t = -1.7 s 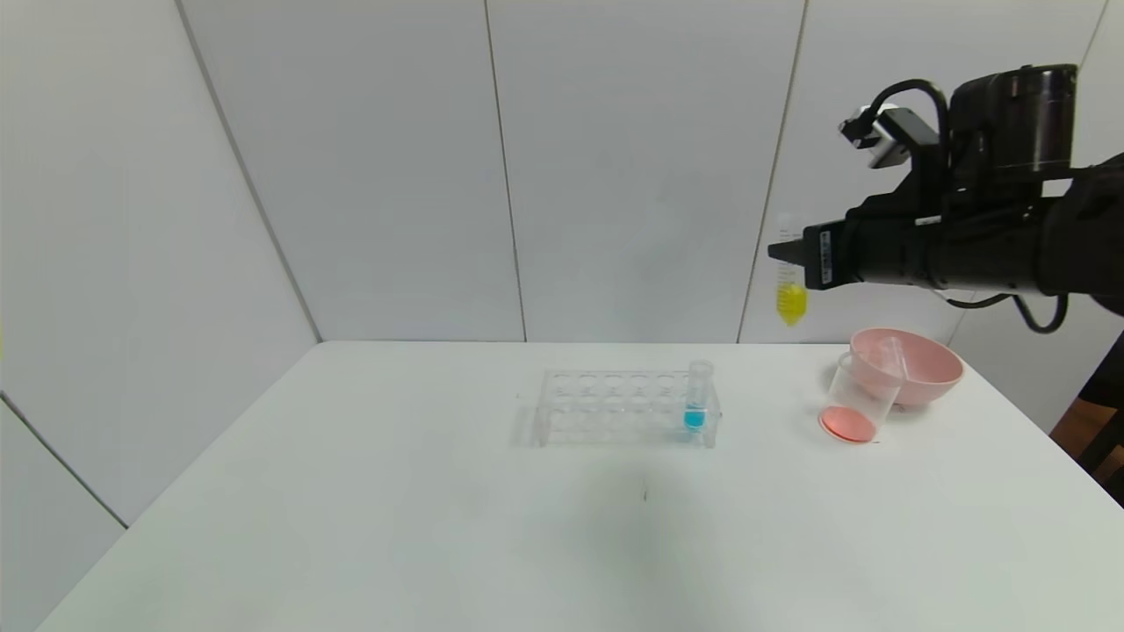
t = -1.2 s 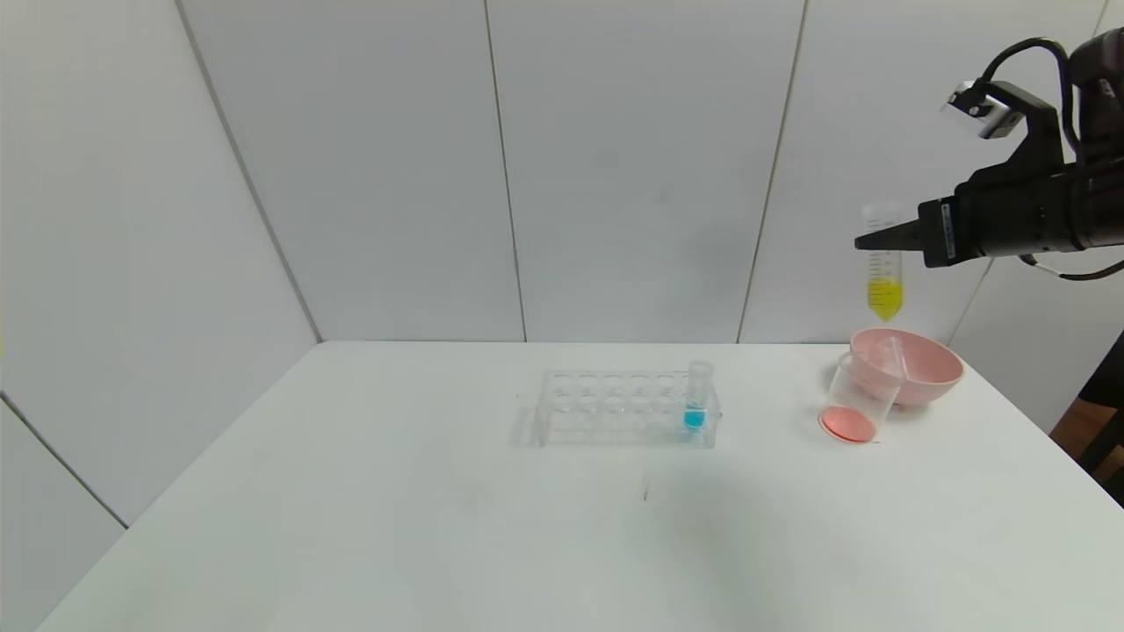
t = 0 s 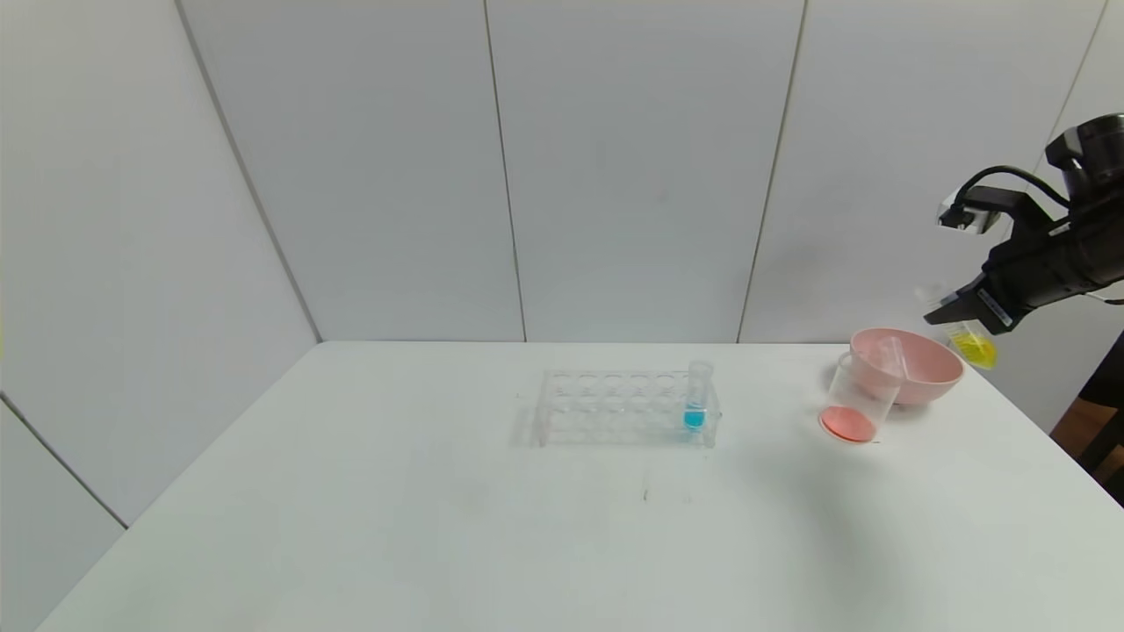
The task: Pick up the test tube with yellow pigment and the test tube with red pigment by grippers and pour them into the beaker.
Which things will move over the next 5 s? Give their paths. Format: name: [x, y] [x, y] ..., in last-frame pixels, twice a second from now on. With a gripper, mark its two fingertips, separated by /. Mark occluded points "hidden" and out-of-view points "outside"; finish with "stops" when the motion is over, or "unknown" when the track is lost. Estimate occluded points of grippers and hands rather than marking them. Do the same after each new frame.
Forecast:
test tube with yellow pigment: [955, 327] [952, 342] [949, 352] [949, 356] [950, 357] [950, 355] [949, 352] [946, 345] [943, 341] stops
robot's right gripper: [931, 320]/[943, 308] [927, 343]/[937, 328] [928, 355]/[934, 338] [926, 361]/[931, 343] [926, 365]/[929, 346] [928, 363]/[930, 344] [927, 362]/[927, 343] [927, 357]/[924, 337] [926, 355]/[921, 335] stops

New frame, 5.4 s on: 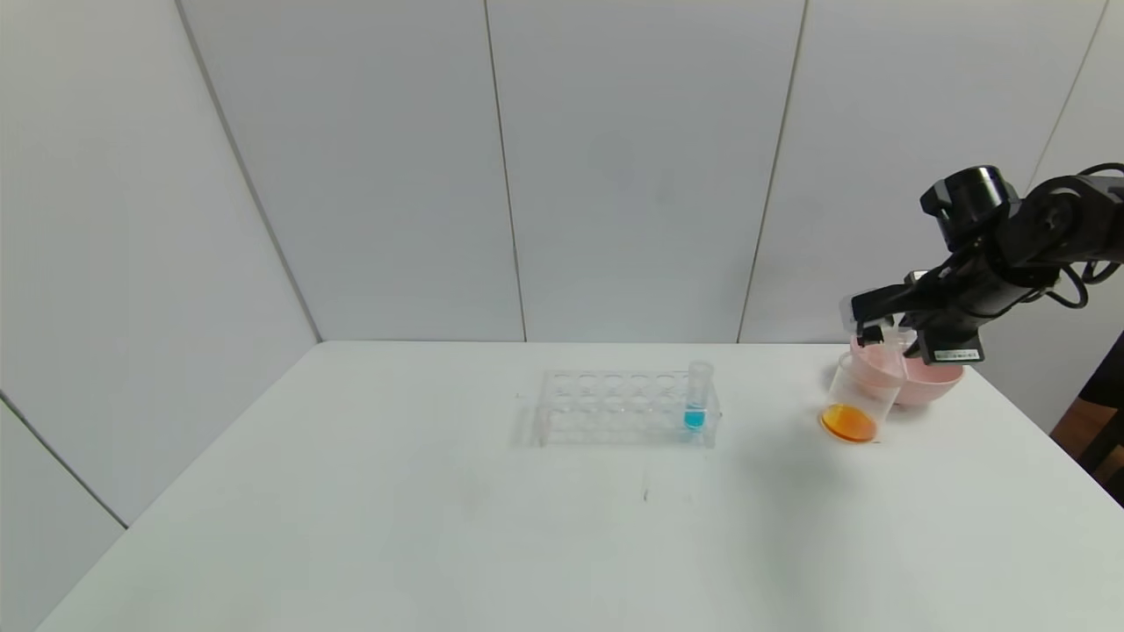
test tube with yellow pigment: [934, 337] [920, 343] [916, 336] [928, 310] [940, 284] [941, 290] [936, 317] [925, 342] [916, 355] stops
robot's right gripper: [910, 353]/[906, 333] [892, 354]/[893, 336] [890, 338]/[897, 323] [919, 281]/[933, 272] [926, 246]/[944, 242] [931, 264]/[949, 262] [921, 302]/[939, 300] [908, 330]/[926, 329] [895, 337]/[932, 334] [890, 330]/[943, 326] [889, 309]/[950, 305]

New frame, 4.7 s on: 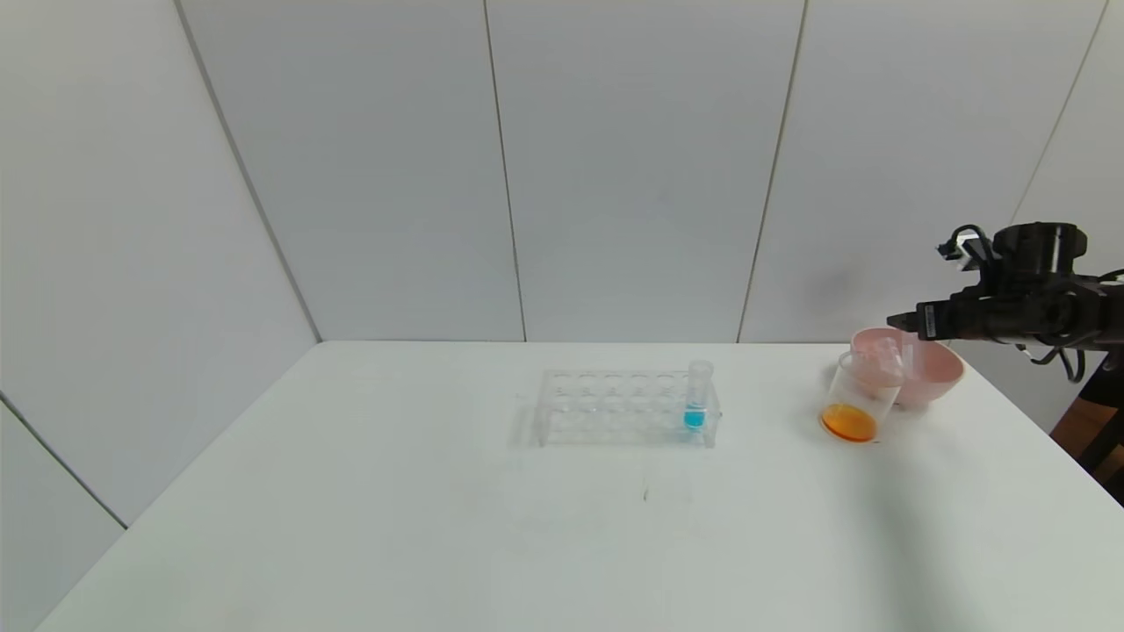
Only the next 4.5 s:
robot's right gripper: [890, 322]/[947, 318] [893, 295]/[958, 291] [930, 258]/[1007, 256] [1024, 218]/[1122, 215] outside outside outside outside outside outside

